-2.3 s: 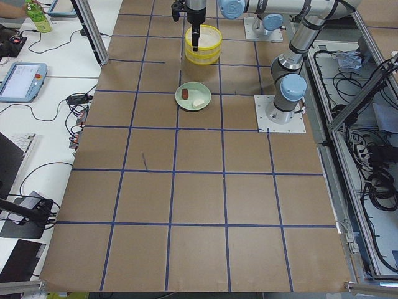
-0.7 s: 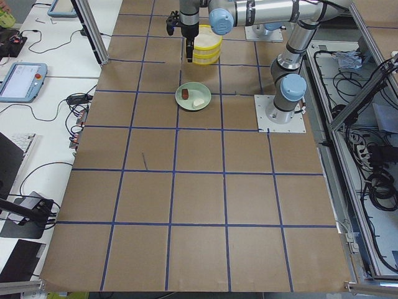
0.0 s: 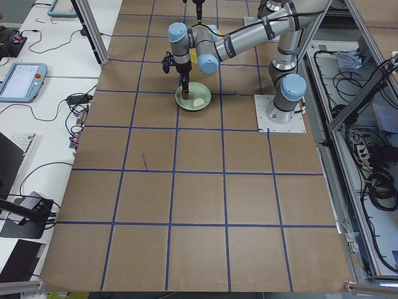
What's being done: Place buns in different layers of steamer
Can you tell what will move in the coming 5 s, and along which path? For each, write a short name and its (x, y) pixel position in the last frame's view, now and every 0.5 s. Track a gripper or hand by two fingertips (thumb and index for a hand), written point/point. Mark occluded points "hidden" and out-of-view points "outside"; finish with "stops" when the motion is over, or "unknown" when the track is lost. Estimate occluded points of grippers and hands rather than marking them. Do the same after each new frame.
white bun: (198, 102) (198, 102) (198, 102) (198, 102) (192, 99) (192, 83) (193, 62) (194, 50) hidden hidden hidden
yellow steamer layer: (203, 40) (203, 40) (203, 40) (203, 39) (202, 36) (200, 26) (198, 13) (198, 7) stops
robot's left gripper: (187, 91)/(187, 79) (191, 104)/(191, 92) (193, 108)/(192, 97) (197, 106)/(196, 102) (191, 101)/(191, 100) (188, 85)/(188, 83) (189, 63)/(189, 62) (189, 50)/(189, 49) (193, 45)/(193, 44) (195, 48)/(192, 40) (179, 65)/(177, 53)
robot's right gripper: (200, 24)/(200, 16) (201, 31)/(201, 23) (201, 32)/(201, 25) (202, 31)/(202, 29) (201, 28)/(201, 27) (198, 15)/(198, 14) (197, 1)/outside outside stops

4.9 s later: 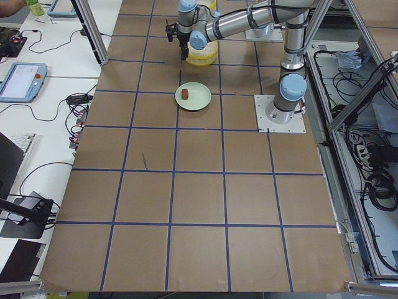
yellow steamer layer: (198, 6) (197, 12) (198, 22) (200, 32) (200, 38) stops
green drink bottle: (33, 2) (33, 2) (33, 2) (33, 2) (33, 2) (33, 2) (33, 2) (33, 2) (29, 2) (17, 2) (8, 2)
robot's left gripper: (184, 60)/(181, 48) (173, 75)/(171, 61) (182, 60)/(180, 45) (188, 58)/(186, 44) (189, 55)/(189, 44) (190, 55)/(190, 43) (191, 57)/(192, 45) (192, 57)/(192, 45) (191, 57)/(191, 45) (188, 66)/(188, 53) (185, 81)/(185, 69)
robot's right gripper: outside (197, 4)/(197, 3) (196, 20)/(196, 19) (198, 25)/(198, 24) (199, 28)/(199, 27) (199, 30)/(199, 29) (199, 30)/(199, 29) (200, 31)/(200, 30) (197, 28)/(196, 20) (192, 1)/outside outside

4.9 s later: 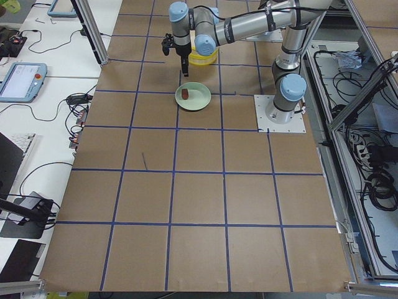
brown bun: (185, 94) (185, 94) (185, 94) (184, 94) (182, 90) (179, 86) (185, 65) (192, 41) (198, 32) (203, 33) (206, 34)
green drink bottle: (8, 2) hidden hidden hidden hidden hidden hidden (24, 6) (25, 6) (28, 5) (30, 4)
robot's left gripper: (187, 76)/(187, 64) (183, 93)/(183, 81) (183, 98)/(182, 87) (183, 100)/(183, 88) (183, 98)/(183, 92) (178, 89)/(178, 88) (180, 63)/(180, 62) (190, 36)/(190, 34) (195, 34)/(193, 29) (191, 34)/(187, 21) (176, 45)/(177, 31)

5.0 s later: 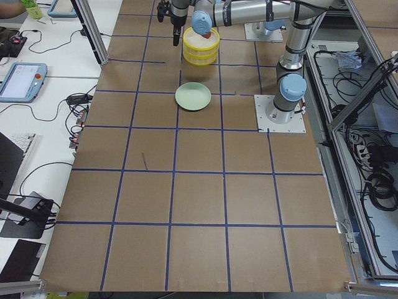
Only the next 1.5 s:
human hand: (26, 7)/(27, 2) (19, 5)/(21, 1) (15, 3)/(17, 0) outside
robot's left gripper: (176, 45)/(177, 31) (184, 54)/(183, 39) (190, 57)/(188, 43) (192, 56)/(192, 43)

